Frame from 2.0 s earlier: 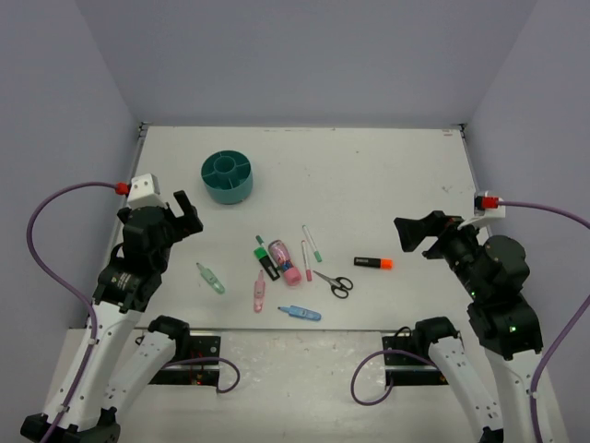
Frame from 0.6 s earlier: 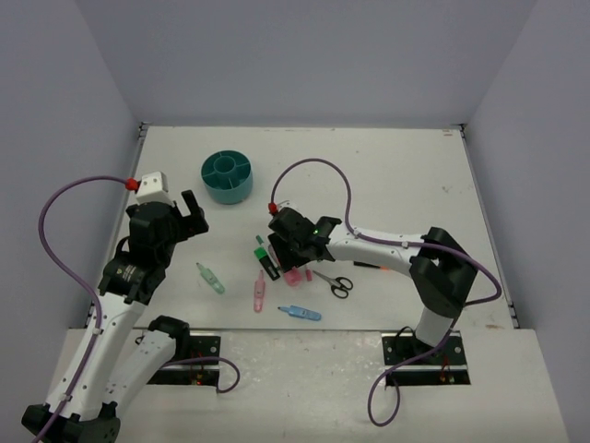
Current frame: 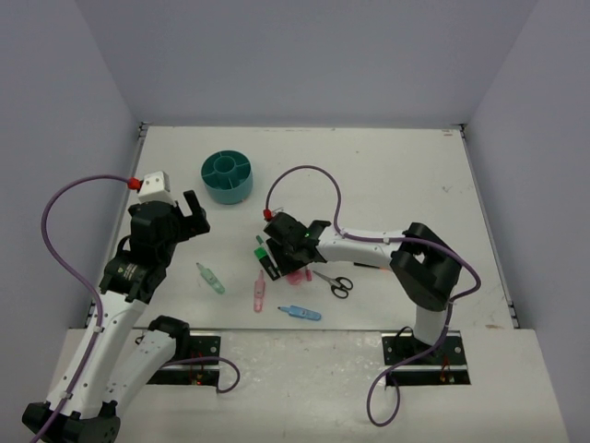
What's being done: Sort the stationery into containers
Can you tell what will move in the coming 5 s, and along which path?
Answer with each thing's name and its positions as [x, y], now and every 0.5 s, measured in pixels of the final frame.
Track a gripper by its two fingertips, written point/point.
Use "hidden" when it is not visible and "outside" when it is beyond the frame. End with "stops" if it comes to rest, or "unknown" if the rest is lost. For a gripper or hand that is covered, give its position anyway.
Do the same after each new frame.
pink-capped marker tube: [285, 262] [286, 260] [290, 251] [294, 242] [296, 240] [298, 240] [289, 226] [285, 221] [287, 223] [297, 218] [320, 234]
robot's left gripper: [169, 220]/[203, 211] [170, 219]/[204, 211] [171, 219]/[206, 211] [258, 222]/[271, 226] [295, 241]/[298, 244] [294, 236]/[298, 238] [275, 218]/[275, 219] [278, 214]/[275, 216] [281, 214]/[278, 216] [288, 206]/[291, 212] [279, 202]/[297, 229]
robot's right gripper: [283, 270]/[295, 264] [282, 270]/[296, 263] [286, 271]/[298, 264] [292, 261]/[302, 251] [294, 265]/[303, 255] [290, 269]/[313, 246] [305, 245]/[315, 234] [298, 232]/[303, 229] [287, 236]/[290, 234] [293, 228]/[298, 224] [326, 252]/[333, 241]

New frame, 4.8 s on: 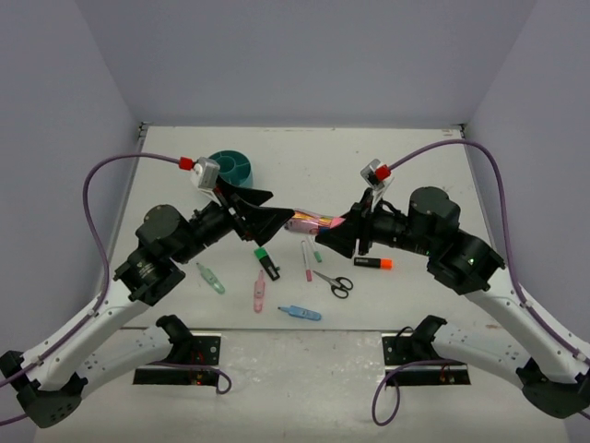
pink-capped marker tube: [319, 223] [323, 255] [324, 266] [323, 269] [321, 260] [323, 258] [324, 257] [327, 255] [328, 252] [323, 239] [320, 228]
robot's left gripper: [274, 194]/[293, 211] [311, 238]/[313, 271] [326, 267]/[326, 284] [328, 269]/[328, 284] [326, 262]/[328, 276] [328, 264]/[331, 278] [328, 260]/[331, 274] [326, 260]/[330, 274] [327, 256]/[333, 269] [322, 241]/[330, 254] [317, 226]/[326, 238]
robot's right gripper: [317, 237]/[325, 228] [330, 276]/[335, 263] [328, 281]/[331, 268] [327, 281]/[330, 268] [319, 266]/[326, 256] [321, 267]/[329, 258] [322, 264]/[331, 255] [320, 265]/[342, 247] [315, 241]/[339, 224] [330, 212]/[357, 202] [347, 212]/[347, 212]

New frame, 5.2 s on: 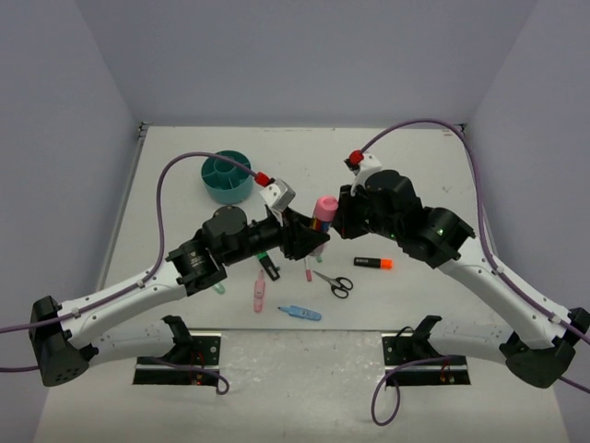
pink-capped marker tube: [321, 225] [321, 236] [297, 211] hidden hidden hidden hidden [224, 166] stops
robot's left gripper: [320, 225]/[329, 236] [326, 232]/[334, 243] [302, 210]/[315, 218] [225, 136]/[241, 132] [206, 136]/[220, 132] [215, 153]/[228, 149] [215, 157]/[231, 152] [193, 138]/[225, 125] [151, 194]/[186, 180] [150, 224]/[185, 212] [159, 222]/[194, 213]
robot's right gripper: [327, 220]/[327, 220] [314, 220]/[314, 220] [374, 189]/[376, 189] [370, 211]/[404, 213] [368, 218]/[401, 216] [361, 223]/[393, 218] [358, 223]/[388, 217] [349, 226]/[379, 219] [293, 251]/[307, 245] [284, 274]/[299, 264] [297, 322]/[308, 306]

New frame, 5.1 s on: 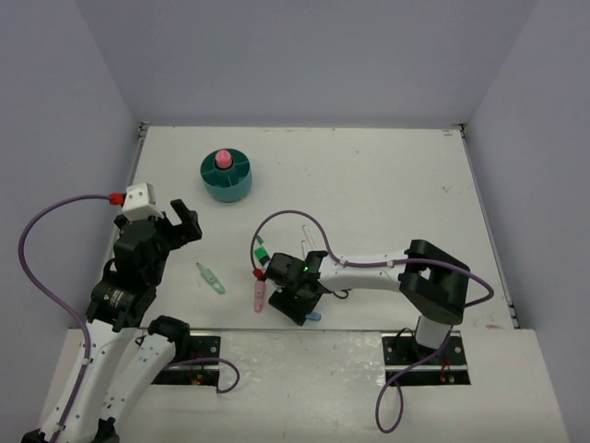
blue highlighter: [301, 313] [301, 307] [296, 267] [297, 257] [294, 251] [287, 250] [282, 245] [277, 232] [283, 236] stops
robot's left gripper: [160, 222]/[195, 213] [163, 221]/[198, 213] [223, 217]/[244, 219] [282, 236]/[289, 245] [289, 233]/[293, 237] [290, 231]/[290, 231] [279, 220]/[280, 220] [279, 219]/[279, 219] [282, 222]/[282, 222] [284, 226]/[284, 227] [268, 215]/[279, 218]
robot's right gripper: [297, 323]/[308, 307] [300, 313]/[304, 307] [293, 278]/[299, 272] [296, 257]/[303, 252] [291, 255]/[298, 250] [286, 253]/[293, 248] [273, 270]/[298, 254] [295, 251]/[308, 246] [279, 255]/[286, 253] [275, 245]/[277, 245] [277, 247]/[279, 247]

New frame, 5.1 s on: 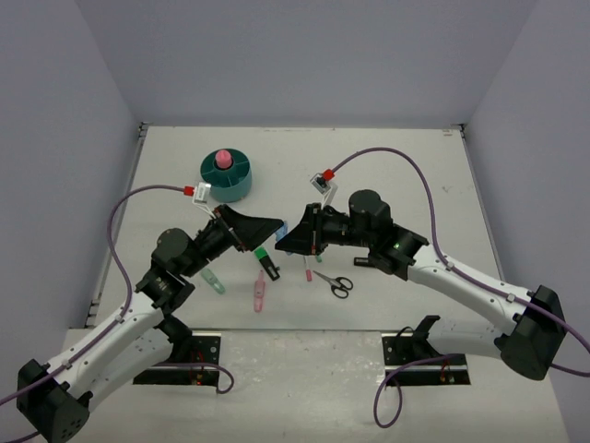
blue highlighter: [284, 237] [276, 234] [272, 235] [275, 235] [271, 233] [271, 232] [272, 232] [269, 230] [269, 230] [278, 235] [285, 236]
robot's left gripper: [272, 220]/[282, 221] [278, 230]/[281, 228] [271, 222]/[273, 224] [276, 221]/[277, 222] [273, 219]/[273, 220] [275, 218]/[276, 219] [276, 220]/[276, 221] [274, 220]/[274, 221] [266, 208]/[279, 220] [279, 216]/[283, 229] [286, 227]/[286, 229]
robot's right gripper: [277, 246]/[278, 245] [270, 248]/[272, 247] [276, 253]/[277, 251] [278, 253]/[279, 252] [275, 250]/[276, 248] [274, 251]/[275, 250] [274, 250]/[275, 248] [268, 245]/[268, 243] [265, 244]/[265, 242] [278, 251]/[278, 248] [281, 252]/[281, 249]

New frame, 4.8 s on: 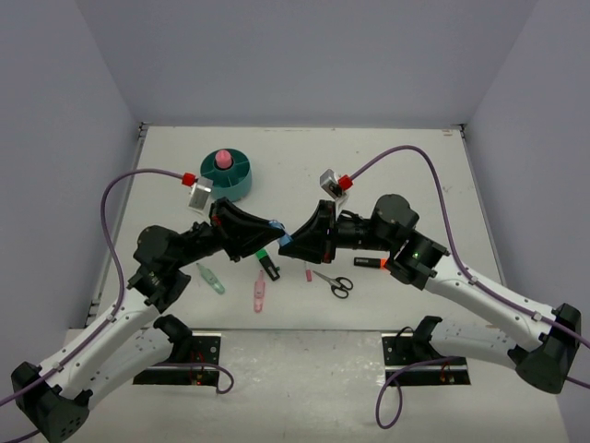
blue highlighter: [283, 235] [287, 237] [283, 236] [292, 248] [302, 260] [300, 258] [298, 260] [289, 234] [233, 184] [193, 149] [200, 148]
robot's left gripper: [283, 226]/[284, 228] [289, 230]/[289, 231] [287, 227]/[287, 228] [295, 235]/[296, 241] [302, 256]/[302, 268] [301, 253]/[302, 264] [301, 251]/[301, 252] [299, 239]/[299, 240] [207, 146]/[209, 145] [185, 134]/[187, 134] [197, 138]/[198, 138]
robot's right gripper: [280, 251]/[280, 248] [283, 251]/[283, 248] [272, 244]/[273, 241] [285, 260]/[285, 256] [296, 273]/[295, 270] [294, 274]/[294, 270] [295, 275]/[295, 271] [295, 284]/[296, 251] [320, 246]/[345, 226] [318, 253]/[342, 234] [320, 255]/[343, 234]

